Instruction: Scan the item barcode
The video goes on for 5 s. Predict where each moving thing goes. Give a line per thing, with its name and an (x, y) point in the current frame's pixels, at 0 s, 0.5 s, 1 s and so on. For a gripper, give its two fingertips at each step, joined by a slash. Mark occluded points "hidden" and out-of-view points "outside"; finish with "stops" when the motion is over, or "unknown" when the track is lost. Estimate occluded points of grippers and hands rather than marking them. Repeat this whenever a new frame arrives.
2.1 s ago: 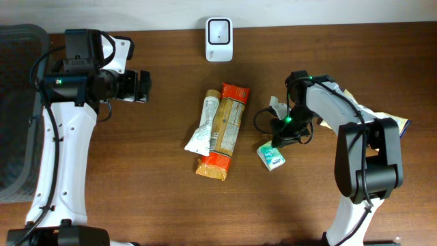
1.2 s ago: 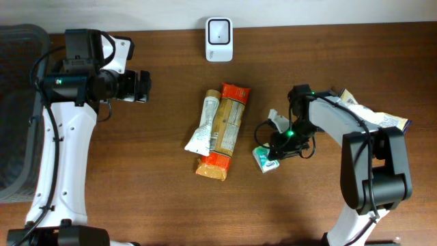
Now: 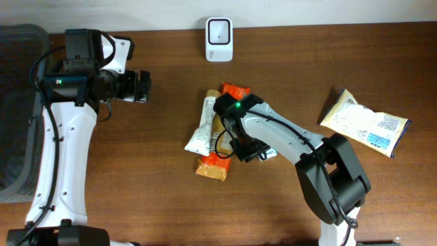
small teal tissue pack: (266, 148) (265, 147) (261, 148) (265, 113) (274, 64) hidden hidden hidden (238, 50) (311, 112) (318, 117)
robot's right gripper: (253, 157)/(262, 151) (255, 142)/(266, 138) (263, 154)/(270, 153) (268, 121)/(268, 121) (277, 70)/(277, 70) (235, 6)/(235, 6) (223, 27)/(223, 26) (223, 26)/(224, 25) (243, 47)/(244, 47) (322, 117)/(323, 117) (291, 98)/(307, 101)

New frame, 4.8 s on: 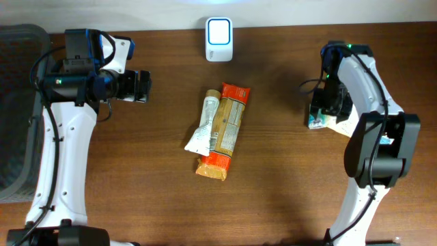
orange spaghetti packet: (224, 131) (224, 131) (224, 131) (224, 131) (223, 131) (223, 134) (238, 146) (244, 144) (247, 143) stops
white tube with gold cap: (204, 124) (204, 124) (204, 124) (191, 125) (192, 125) (193, 125) (199, 124) stops
robot's right gripper: (317, 119)/(334, 122) (226, 112)/(239, 111) (203, 121)/(214, 120) (189, 136)/(206, 130) (220, 126)/(239, 129) (223, 126)/(229, 127) (250, 130)/(251, 130) (262, 131)/(264, 130) (242, 140)/(261, 132) (228, 147)/(241, 138) (242, 143)/(246, 140)

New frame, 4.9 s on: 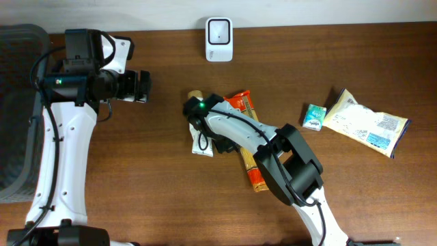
orange spaghetti packet: (250, 141) (241, 142) (232, 143) (223, 143) (228, 141) (232, 139) (234, 137) (236, 134) (239, 134) (237, 136) (228, 138)
white tube with gold cap: (200, 124) (199, 124) (198, 124) (197, 124) (194, 124) stops
robot's right gripper: (240, 145)/(246, 140) (244, 140)/(245, 140) (231, 123)/(232, 123) (201, 143)/(214, 136) (211, 151)/(222, 143) (219, 146)/(229, 136) (228, 137)/(228, 137) (221, 127)/(221, 127) (247, 129)/(259, 130) (236, 135)/(248, 135) (232, 138)/(233, 138)

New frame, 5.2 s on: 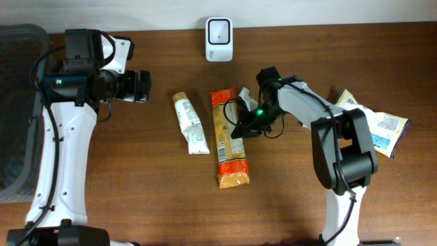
orange spaghetti packet: (229, 138) (238, 138) (244, 138) (247, 139) (246, 139) (248, 139) (249, 139) (237, 141) (223, 115) (223, 72) hidden
robot's right gripper: (234, 137)/(234, 137) (239, 135)/(239, 135) (231, 142)/(232, 142) (248, 134)/(248, 134) (239, 136)/(246, 134) (238, 139)/(246, 136) (235, 141)/(256, 135) (238, 139)/(243, 137) (218, 112)/(220, 112) (220, 74)/(221, 74) (214, 13)/(216, 12)

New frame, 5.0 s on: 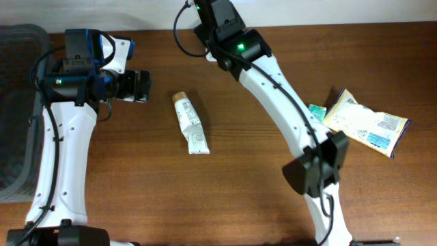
orange spaghetti packet: hidden (206, 15) (208, 15) (219, 20) (254, 52) (294, 91) (319, 113) stops
robot's right gripper: (214, 13)/(216, 12) (208, 13)/(208, 12) (206, 15)/(206, 14) (215, 24)/(215, 23) (277, 80)/(278, 79) (307, 107)/(312, 107) (298, 98)/(330, 98) (194, 109)/(219, 103) (186, 132)/(207, 126) (187, 137)/(205, 126) (201, 131)/(202, 130)

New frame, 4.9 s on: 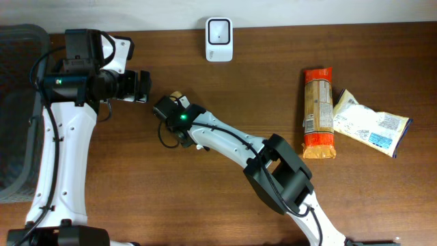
white tube with gold cap: (192, 122) (204, 124) (217, 126) (224, 127) (221, 126) (219, 128) (229, 110) (240, 90) (239, 34) (232, 33) (233, 35)
robot's right gripper: (198, 129)/(198, 129) (239, 122)/(240, 122) (208, 146)/(226, 134) (229, 115)/(253, 112) (213, 127)/(227, 127) (215, 127)/(216, 127) (237, 96)/(237, 96) (238, 92)/(238, 92) (237, 35)/(238, 35) stops

